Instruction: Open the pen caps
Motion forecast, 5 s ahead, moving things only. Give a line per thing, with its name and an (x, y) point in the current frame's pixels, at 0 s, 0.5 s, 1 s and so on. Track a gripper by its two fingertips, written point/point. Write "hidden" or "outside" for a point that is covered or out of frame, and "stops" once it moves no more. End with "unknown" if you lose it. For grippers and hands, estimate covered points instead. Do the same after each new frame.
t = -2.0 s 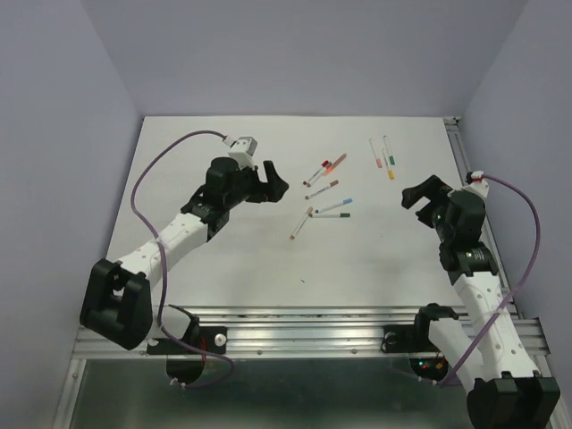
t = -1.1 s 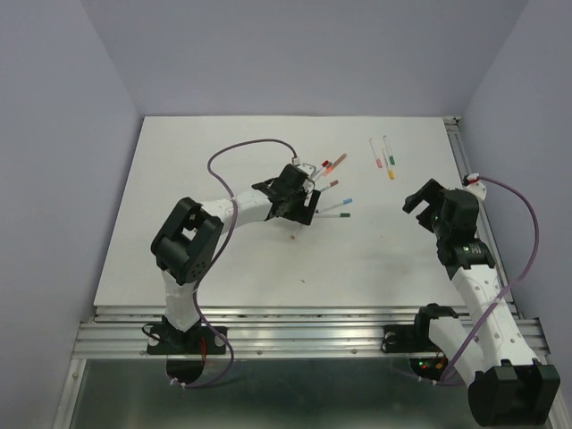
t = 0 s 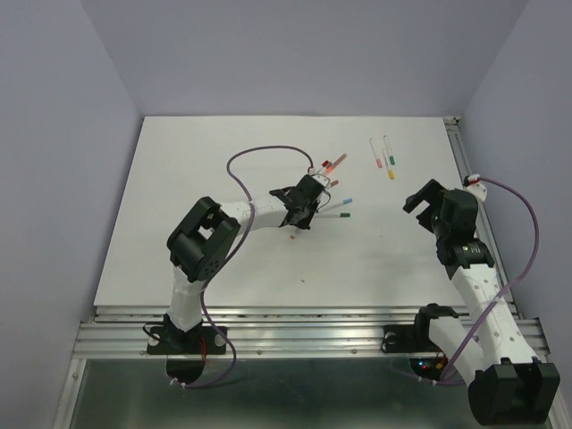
white pen with peach end: (300, 224) (283, 239) (301, 221) (309, 227) (309, 228) (309, 226) (309, 227) (305, 249) (288, 252) (260, 207) (240, 188)
robot's left gripper: (301, 222)/(303, 223) (284, 234)/(287, 235) (302, 215)/(305, 216) (310, 223)/(313, 224) (310, 222)/(312, 223) (305, 223)/(317, 228) (314, 221)/(321, 224) (312, 224)/(314, 225) (302, 264)/(304, 265) (257, 197)/(260, 196) (238, 186)/(241, 186)
robot's right gripper: (410, 197)/(434, 215) (395, 198)/(416, 214) (328, 209)/(343, 208) (304, 208)/(320, 206) (308, 203)/(311, 202) (307, 202)/(309, 201) (305, 203)/(307, 203) (303, 201)/(305, 202) (363, 149)/(366, 150) (399, 198)/(403, 200) (402, 222)/(405, 224)

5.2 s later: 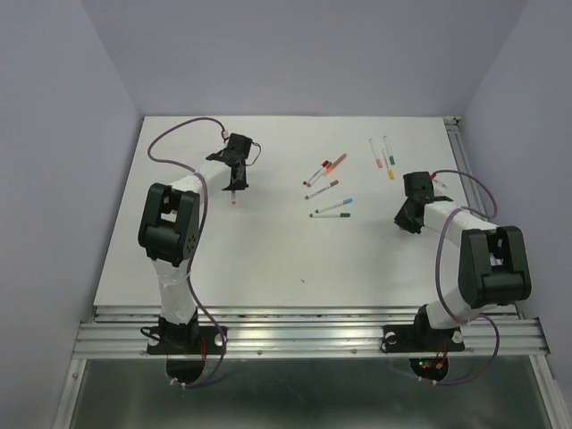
robot's left gripper: (232, 188)/(236, 188) (230, 189)/(247, 189) (258, 172)/(283, 178) (308, 193)/(327, 210) (323, 203)/(340, 222) (327, 207)/(343, 225) (328, 207)/(344, 225) (326, 211)/(341, 228) (316, 218)/(332, 233) (319, 223)/(326, 230) (327, 232)/(328, 233)
robot's right gripper: (402, 225)/(406, 227) (400, 228)/(405, 231) (392, 224)/(411, 235) (404, 197)/(429, 215) (404, 203)/(429, 221) stops

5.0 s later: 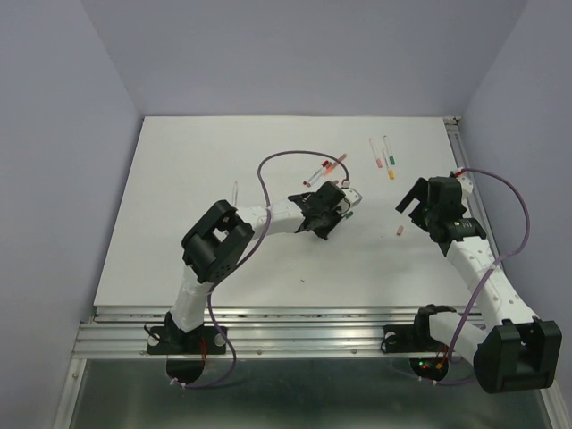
white pen with green end: (334, 223) (339, 223) (342, 225) (342, 222) (342, 221) (340, 223) (332, 237) (314, 268) (270, 216) (248, 201) (245, 198)
green pen cap: (349, 214) (349, 212) hidden hidden hidden hidden hidden hidden hidden (390, 229) (390, 229)
robot's left gripper: (327, 231)/(328, 233) (329, 235)/(331, 236) (338, 233)/(340, 234) (334, 230)/(336, 231) (334, 233)/(336, 234) (338, 218)/(351, 225) (344, 220)/(345, 221) (320, 268)/(322, 268) (268, 210)/(270, 209) (244, 196)/(247, 196) (242, 189)/(248, 189)
robot's right gripper: (403, 204)/(429, 222) (373, 206)/(395, 218) (343, 206)/(361, 212) (344, 198)/(352, 201) (345, 196)/(346, 196) (340, 204)/(341, 205) (343, 198)/(345, 199) (383, 165)/(385, 167) (390, 218)/(393, 219) (388, 222)/(399, 228) (384, 195)/(410, 211)

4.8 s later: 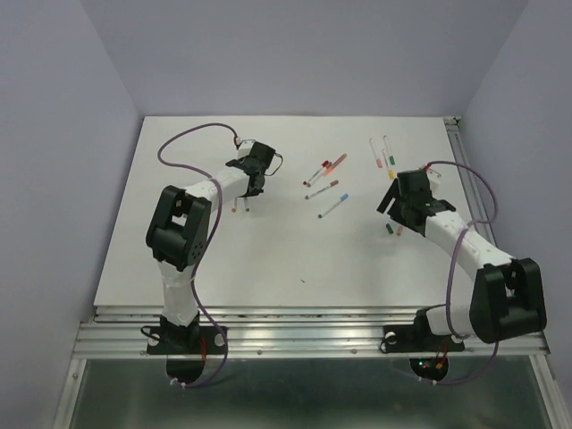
white pen with blue end: (332, 207) (332, 207) (332, 207) (332, 207) (332, 207) (332, 207) (333, 205) (338, 218) (344, 228) (348, 230) (351, 233)
robot's left gripper: (243, 193)/(245, 192) (243, 190)/(249, 191) (261, 174)/(288, 179) (323, 192)/(344, 207) (329, 197)/(345, 210) (330, 201)/(337, 206) (337, 205)/(337, 205) (342, 214)/(342, 214) (349, 223)/(349, 223) (355, 224)/(355, 224) (355, 226)/(355, 226)
robot's right gripper: (383, 207)/(407, 220) (388, 195)/(413, 211) (387, 201)/(413, 217) (395, 200)/(421, 218) (396, 203)/(422, 220) (397, 203)/(422, 220) (403, 202)/(429, 220) (366, 198)/(387, 206) (344, 203)/(362, 209) (348, 205)/(358, 209) (354, 207)/(354, 207)

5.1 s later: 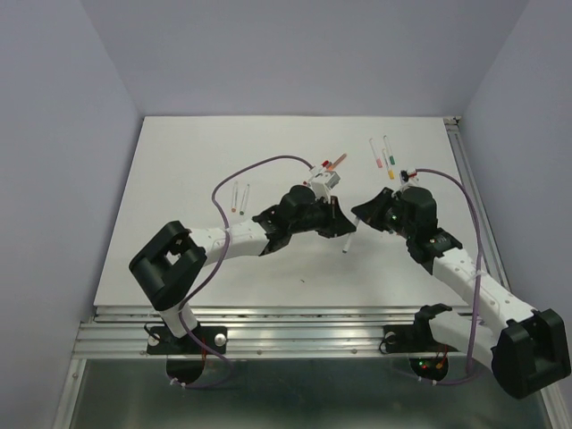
white pen with blue end: (352, 233) (341, 249) (328, 267) (315, 271) (289, 240) (263, 210) (254, 200) stops
robot's left gripper: (354, 227)/(354, 227) (354, 232)/(357, 233) (346, 236)/(346, 236) (318, 266)/(320, 267) (265, 199)/(267, 199) (250, 198)/(253, 198) (252, 196)/(256, 196) (248, 192)/(267, 194) (299, 169)/(323, 180) (305, 186)/(326, 197) (306, 190)/(327, 201)
robot's right gripper: (353, 208)/(354, 209) (348, 210)/(349, 211) (343, 210)/(345, 211) (367, 159)/(370, 160) (378, 210)/(381, 211) (374, 218)/(387, 223) (373, 203)/(401, 213) stops

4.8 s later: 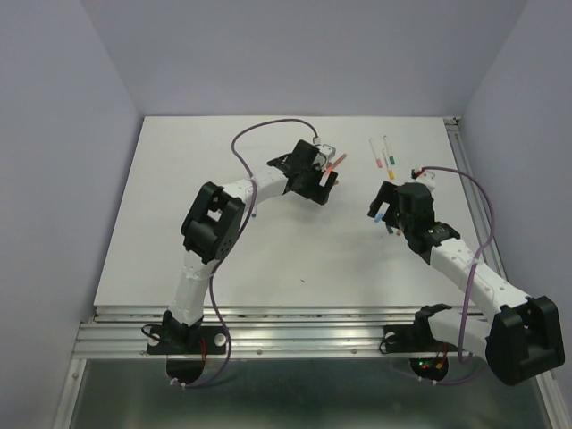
white pen with brown cap: (322, 189) (322, 189) (325, 192) (325, 192) (330, 193) (330, 199) (338, 206) (340, 222) (342, 225) (343, 229) (341, 231)
robot's left gripper: (305, 189)/(326, 200) (307, 188)/(327, 199) (314, 194)/(329, 204) (316, 194)/(330, 203) (326, 195)/(331, 198) (329, 202)/(329, 202) (336, 209)/(336, 209) (339, 226)/(339, 226) (342, 228)/(342, 228) (342, 233)/(342, 233) (340, 232)/(348, 234)
robot's right gripper: (373, 204)/(400, 213) (373, 204)/(400, 214) (372, 205)/(400, 215) (372, 205)/(400, 215) (373, 205)/(401, 215) (373, 205)/(400, 215) (344, 198)/(363, 202) (336, 197)/(354, 203) (342, 204)/(348, 207) (344, 206)/(347, 208) (338, 211)/(340, 212)

